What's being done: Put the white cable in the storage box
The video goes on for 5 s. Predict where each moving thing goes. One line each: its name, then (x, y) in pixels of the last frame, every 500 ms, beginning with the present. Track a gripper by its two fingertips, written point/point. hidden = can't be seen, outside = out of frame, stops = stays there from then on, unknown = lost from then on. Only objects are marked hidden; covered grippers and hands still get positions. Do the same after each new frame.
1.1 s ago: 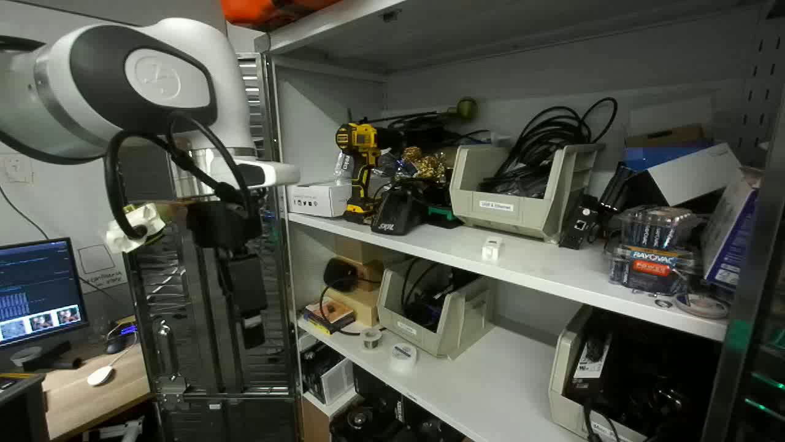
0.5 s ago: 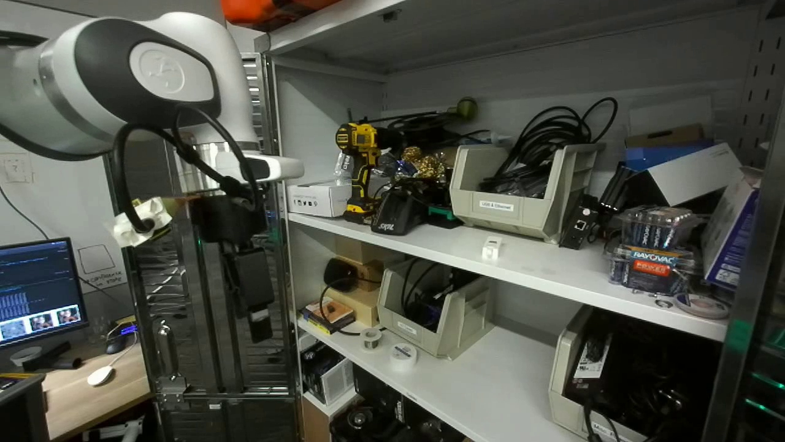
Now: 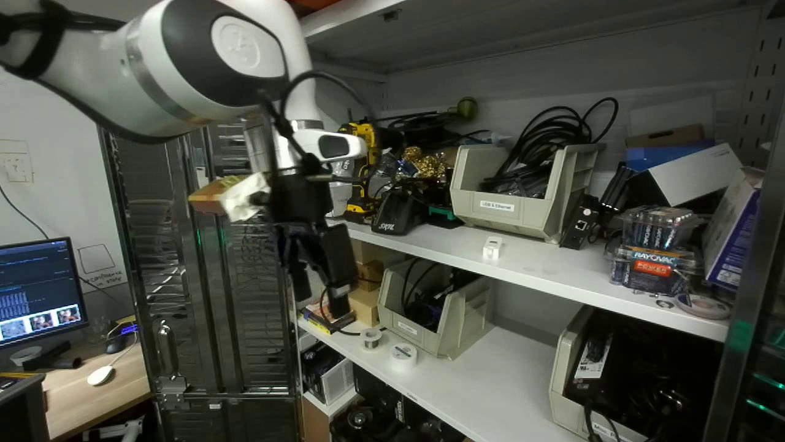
small white cable adapter: (491, 249) (491, 249) (491, 249) (491, 249) (491, 249) (491, 249) (483, 246) (478, 242) (480, 230) (482, 207) (489, 189)
gripper: (341, 315)/(306, 300) (428, 294)/(378, 276) (481, 252)/(428, 250) (510, 247)/(456, 248) (528, 262)/(475, 253) (519, 254)/(470, 245) (496, 246)/(473, 242) (492, 238)/(475, 237) (497, 224)/(480, 224) (487, 187)/(471, 188) (497, 168)/(481, 172)

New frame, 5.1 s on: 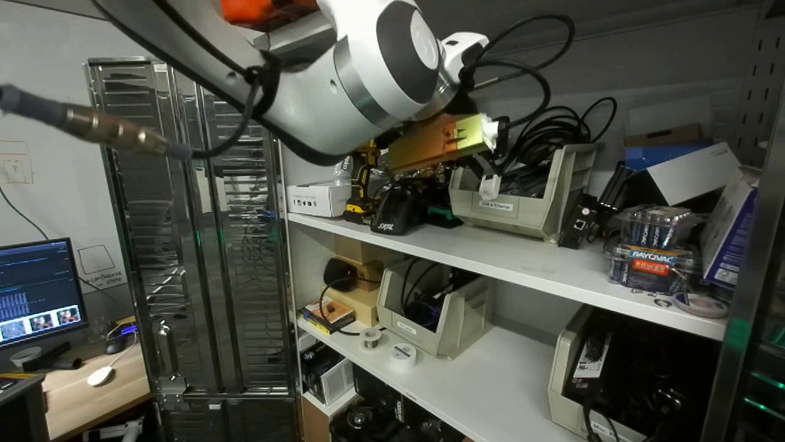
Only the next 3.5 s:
small white cable adapter: (489, 187) (522, 187) hidden hidden hidden hidden hidden hidden
gripper: (499, 171)/(483, 175) (534, 160)/(518, 162) (514, 140)/(501, 140) (521, 150)/(506, 149) (545, 123)/(510, 125) (544, 145)/(506, 151) (529, 160)/(488, 167) (480, 184)/(434, 181)

